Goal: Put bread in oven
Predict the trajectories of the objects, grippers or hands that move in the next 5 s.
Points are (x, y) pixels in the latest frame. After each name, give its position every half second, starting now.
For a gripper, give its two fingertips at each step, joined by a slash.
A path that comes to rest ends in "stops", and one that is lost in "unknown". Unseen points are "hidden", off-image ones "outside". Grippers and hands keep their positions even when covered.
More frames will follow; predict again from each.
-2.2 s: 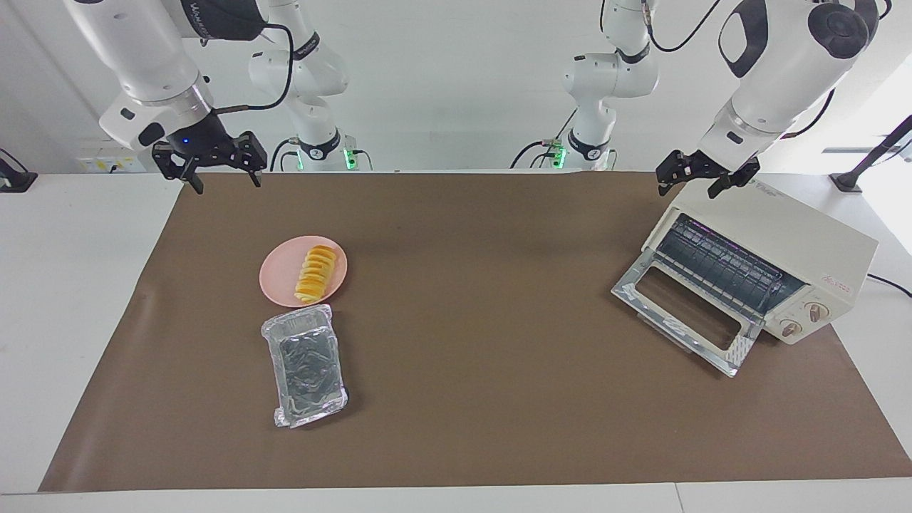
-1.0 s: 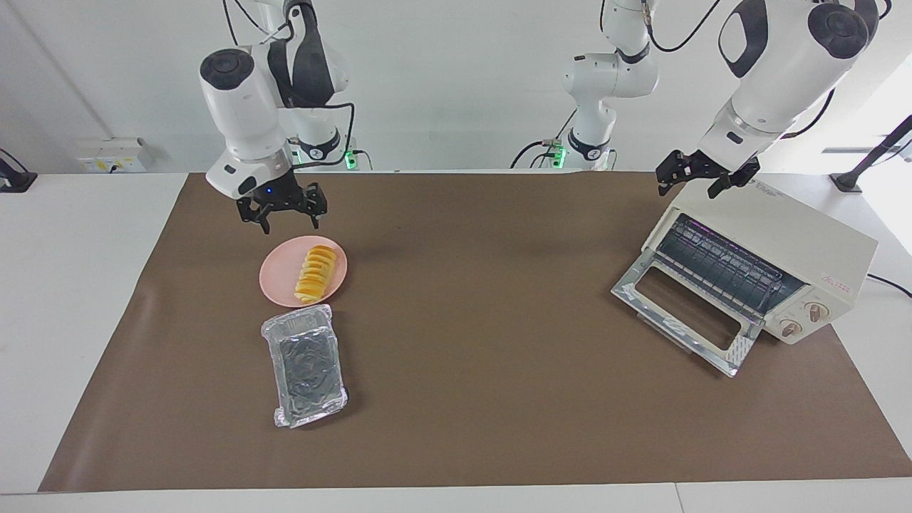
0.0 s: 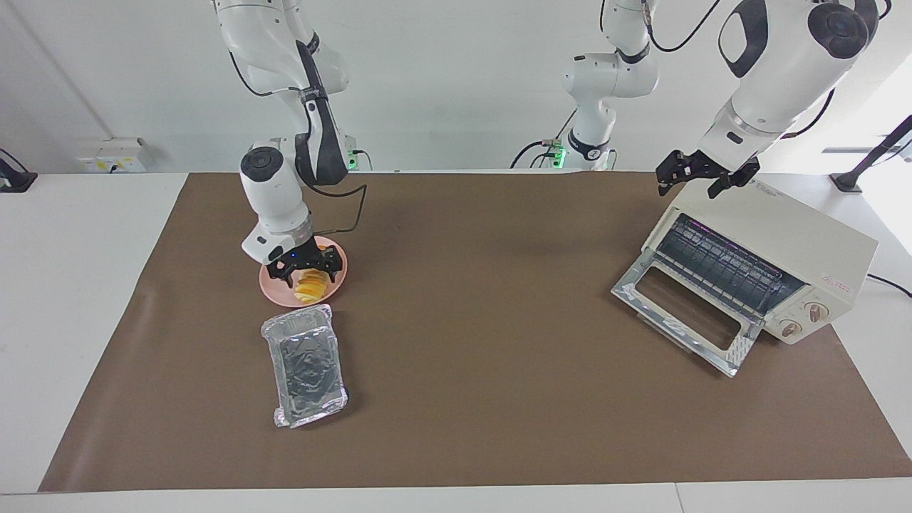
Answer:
yellow ridged bread: (315, 272) (318, 272) (303, 267) (303, 307) (313, 362) (312, 369) (311, 369) (309, 370) (310, 365) (364, 331) (491, 284)
aluminium foil tray: (305, 366) (305, 366) (305, 366) (305, 366) (305, 366) (305, 366) (305, 366) (304, 367) (304, 361) (359, 325) (489, 280)
robot's right gripper: (292, 285)/(331, 281) (305, 289)/(322, 287) (298, 272)/(303, 271) (289, 323)/(294, 321) (308, 379)/(313, 377) (298, 377)/(320, 369) (243, 386)/(291, 368) (252, 399)/(287, 385) (272, 394)/(275, 393) (317, 345)/(318, 345) (463, 300)/(464, 300)

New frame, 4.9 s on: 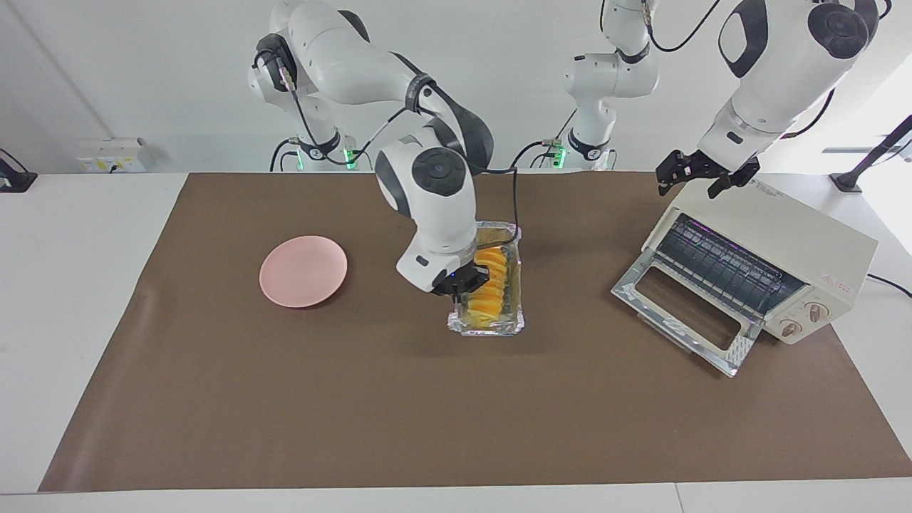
yellow ridged bread: (489, 284) (509, 291) (506, 291) (506, 291) (506, 291) (506, 291) (506, 291) (506, 291) (507, 291) (539, 291) (638, 294)
aluminium foil tray: (487, 279) (506, 286) (506, 286) (506, 286) (506, 286) (506, 286) (506, 286) (506, 286) (506, 286) (539, 287) (641, 291)
robot's left gripper: (664, 193)/(711, 194) (664, 193)/(711, 194) (664, 193)/(711, 194) (664, 193)/(711, 194) (641, 178)/(689, 182) (492, 228)/(538, 235) (465, 302)/(506, 305) (472, 297)/(495, 299) (477, 288)/(487, 287) (482, 283)/(482, 283) (595, 284)/(595, 284)
robot's right gripper: (455, 301)/(456, 300) (483, 308)/(484, 307) (461, 288)/(486, 287) (317, 283)/(368, 277) (183, 223)/(240, 217) (177, 170)/(233, 165) (190, 192)/(243, 187) stops

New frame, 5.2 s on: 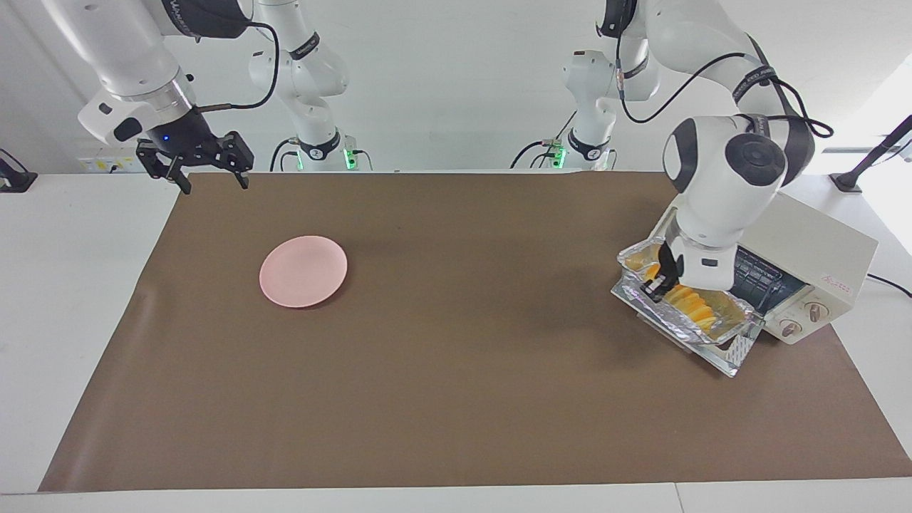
yellow ridged bread: (681, 295) (716, 283) (724, 267) stops
aluminium foil tray: (687, 292) (720, 280) (727, 265) stops
robot's left gripper: (656, 300)/(657, 299) (702, 291)/(702, 291) (713, 275)/(713, 274) (714, 282)/(722, 271) (730, 295)/(750, 266) (724, 240)/(766, 226) (723, 178)/(771, 177) (706, 175)/(756, 177) (702, 187)/(753, 190) (696, 198)/(744, 198) (694, 204)/(742, 202)

